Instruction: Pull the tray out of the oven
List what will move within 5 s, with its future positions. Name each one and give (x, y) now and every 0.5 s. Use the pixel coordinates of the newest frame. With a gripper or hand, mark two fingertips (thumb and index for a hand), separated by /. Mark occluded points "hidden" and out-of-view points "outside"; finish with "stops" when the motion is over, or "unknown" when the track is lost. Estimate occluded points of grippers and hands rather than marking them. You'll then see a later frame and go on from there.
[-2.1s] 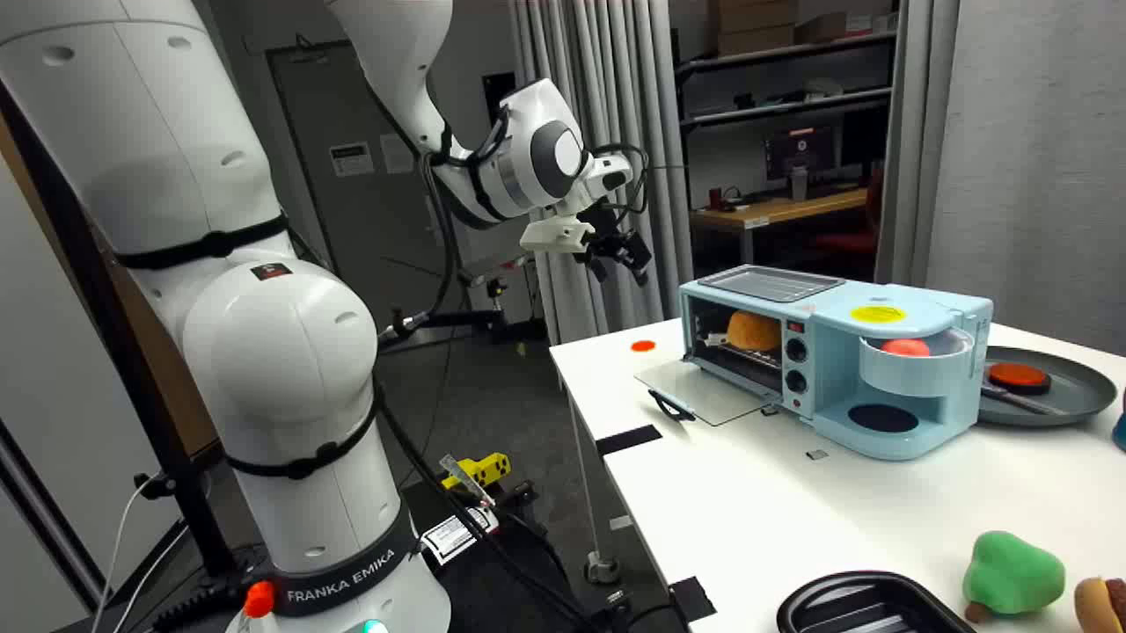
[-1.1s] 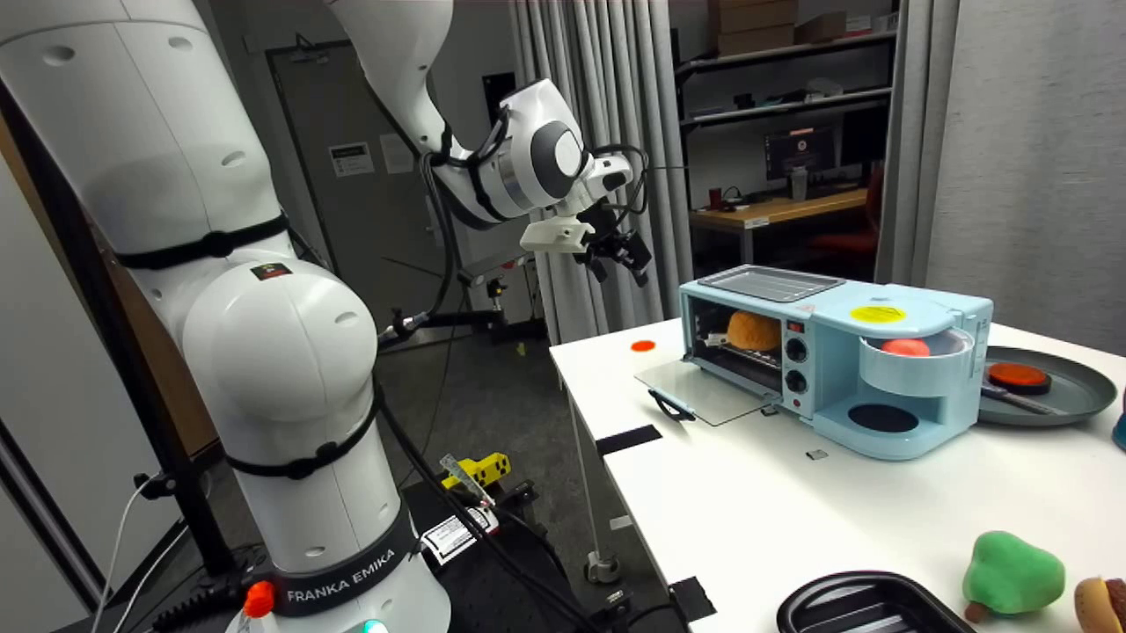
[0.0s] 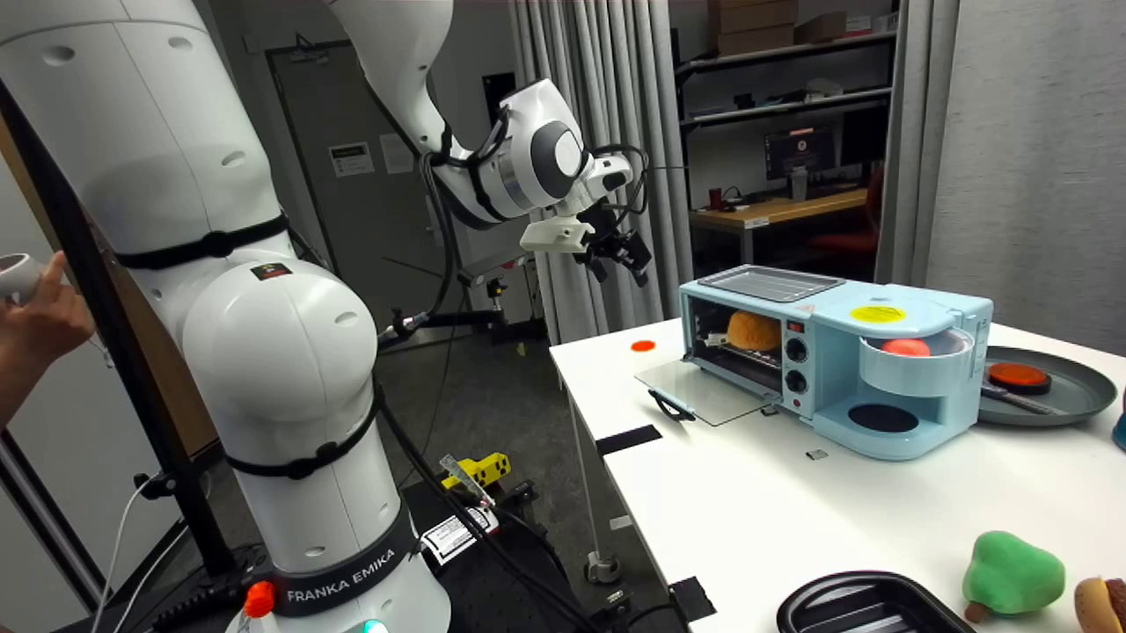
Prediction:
hand on the right: (18, 285)/(62, 255) (51, 283)/(85, 301) (132, 316)/(165, 324) (155, 324)/(189, 333) (21, 331)/(92, 318) (16, 341)/(59, 344) (62, 345)/(109, 348) (89, 360)/(125, 374) (82, 377)/(122, 389) (88, 407)/(129, 413) (91, 424)/(133, 428)
hand on the left: outside outside outside outside (7, 510)/(0, 531) (14, 508)/(2, 532) (16, 503)/(2, 526) (23, 497)/(8, 520) (31, 497)/(18, 519) (38, 499)/(26, 520) (46, 499)/(33, 521)
gripper: (642, 282)/(605, 278) (642, 287)/(605, 283) (638, 319)/(602, 313) (653, 351)/(619, 345) (668, 360)/(634, 354) (668, 359)/(635, 353) (675, 340)/(643, 334) (688, 350)/(661, 337) (701, 353)/(682, 333) (714, 349)/(698, 324) (712, 360)/(698, 333)

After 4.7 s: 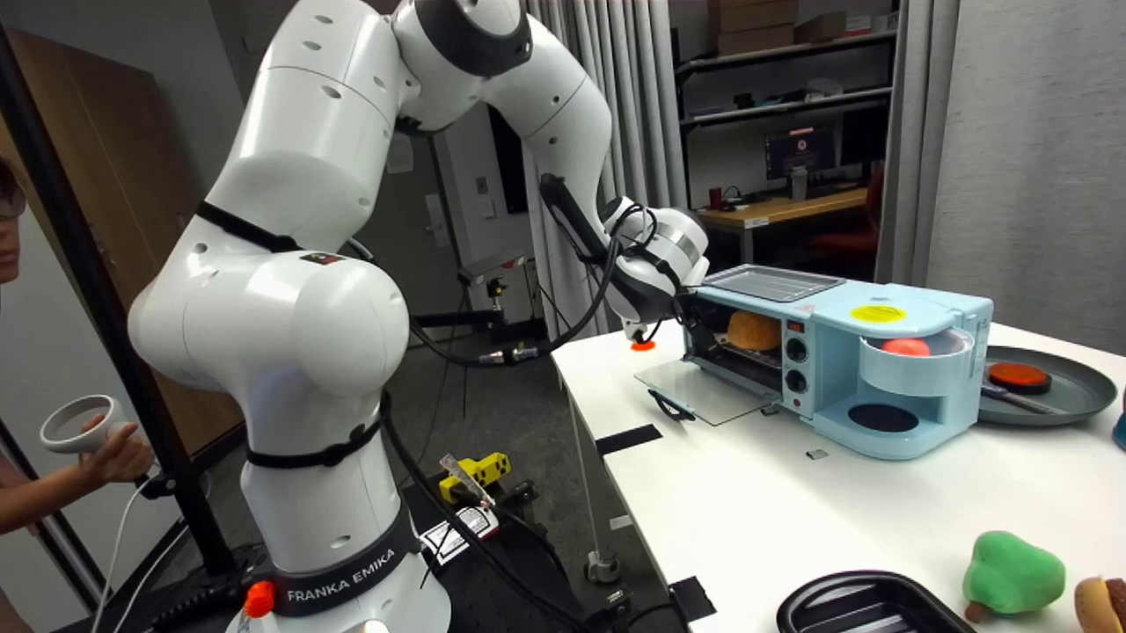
metal wire oven tray: (762, 346) (762, 346) (762, 346) (762, 346) (761, 348) (754, 350) (745, 353) (737, 356) (729, 360) (721, 363) (708, 369)
plush toy pineapple: (764, 332) (764, 332) (764, 332) (764, 332) (762, 332) (755, 334) (745, 335) (735, 338) (725, 342) (715, 346) (699, 346)
hand on the right: (93, 422)/(135, 426) (89, 426)/(130, 431) (80, 412)/(121, 417) (99, 415)/(136, 424) (80, 401)/(124, 411) (45, 368)/(97, 378) (25, 350)/(78, 362) (16, 351)/(66, 364) (10, 357)/(55, 371) (3, 363)/(44, 378) (0, 368)/(38, 385)
gripper: (715, 350)/(700, 323) (711, 367)/(699, 340) (721, 365)/(709, 338) (732, 362)/(720, 336) (724, 357)/(719, 346) (711, 354)/(711, 354) (701, 356)/(701, 356) (687, 360)/(687, 360) (677, 366)/(677, 366) (668, 371)/(668, 371) (649, 388)/(649, 388)

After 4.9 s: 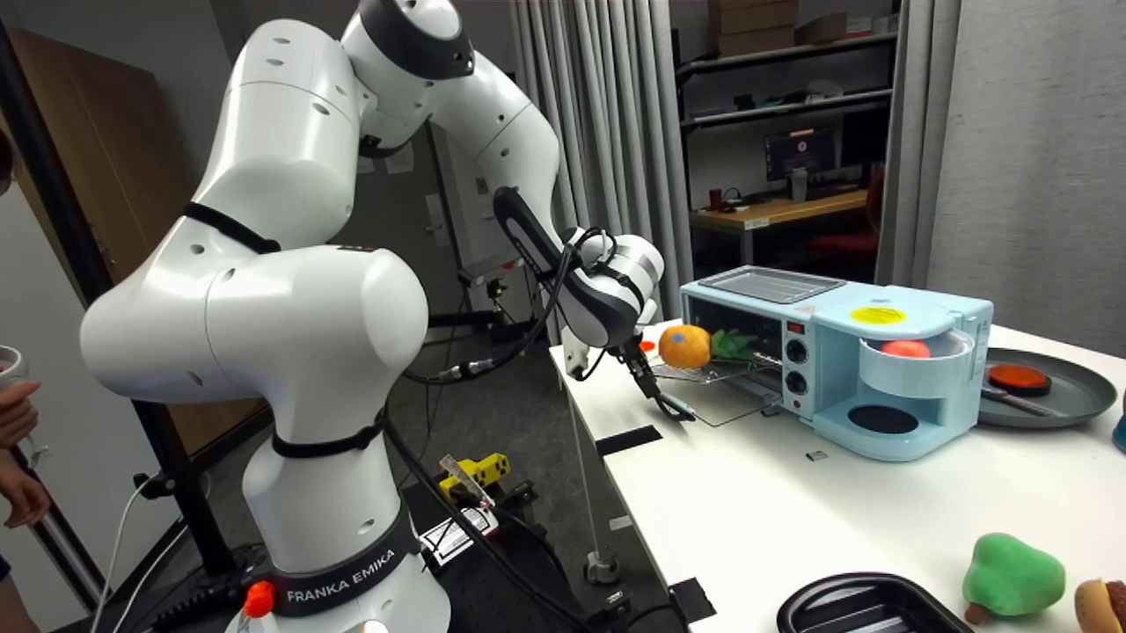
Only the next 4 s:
hand on the right: (0, 368)/(37, 385) (3, 369)/(47, 383) (0, 346)/(35, 357) outside outside outside outside outside outside
gripper: (651, 385)/(651, 385) (643, 397)/(642, 394) (644, 398)/(637, 378) (641, 382)/(630, 354) (639, 364)/(627, 337) (643, 332)/(629, 308) (642, 302)/(627, 281) stops

